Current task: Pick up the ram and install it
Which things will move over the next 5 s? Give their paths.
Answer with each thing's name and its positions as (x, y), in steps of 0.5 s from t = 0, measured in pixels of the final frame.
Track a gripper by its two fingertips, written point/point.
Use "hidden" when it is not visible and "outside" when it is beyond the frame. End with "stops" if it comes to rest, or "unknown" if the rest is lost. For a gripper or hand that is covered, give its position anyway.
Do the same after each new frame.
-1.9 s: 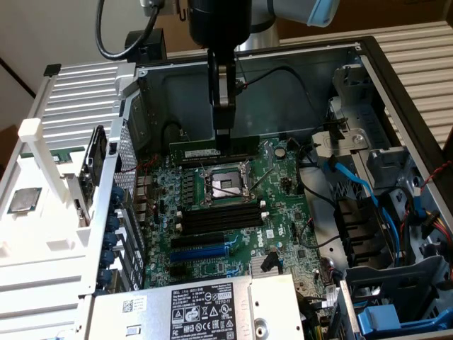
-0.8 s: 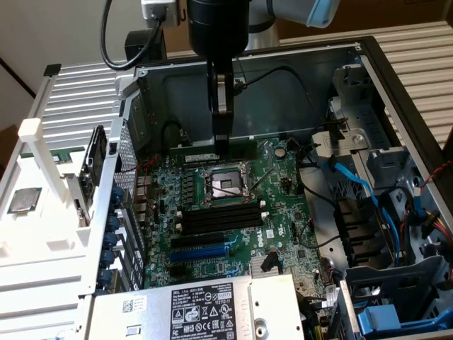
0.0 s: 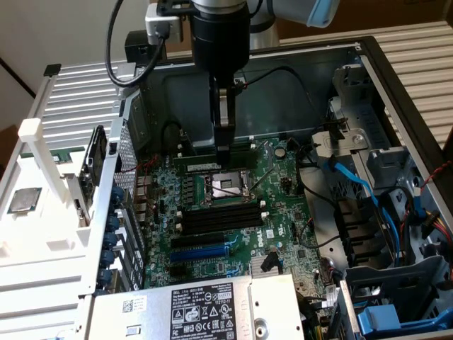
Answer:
green RAM stick: (216, 164) (218, 170) (220, 176) (222, 181) (225, 185) (225, 190) (224, 191) (223, 193) (222, 197) stops
black robot gripper: (224, 164)/(223, 160) (226, 170)/(225, 166) (228, 177)/(227, 172) (230, 181)/(229, 177) (232, 186)/(231, 182) (232, 190)/(231, 186) (232, 193)/(231, 188) (231, 194)/(230, 190) (230, 198)/(230, 194) (229, 200)/(229, 196) (229, 202)/(228, 197)

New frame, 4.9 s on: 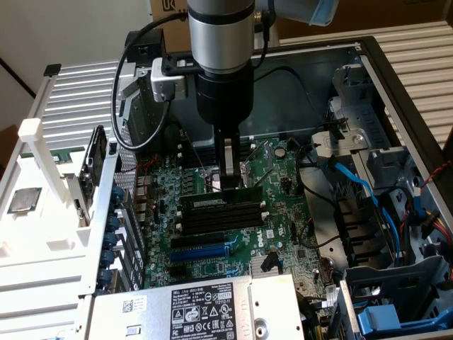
green RAM stick: (221, 199) (222, 201) (222, 203) (222, 205) (222, 207) (222, 208) stops
black robot gripper: (229, 201)/(228, 197) (229, 203)/(228, 199) (229, 205)/(229, 201) (229, 207)/(229, 203) (229, 209)/(229, 205) (229, 211)/(229, 206) stops

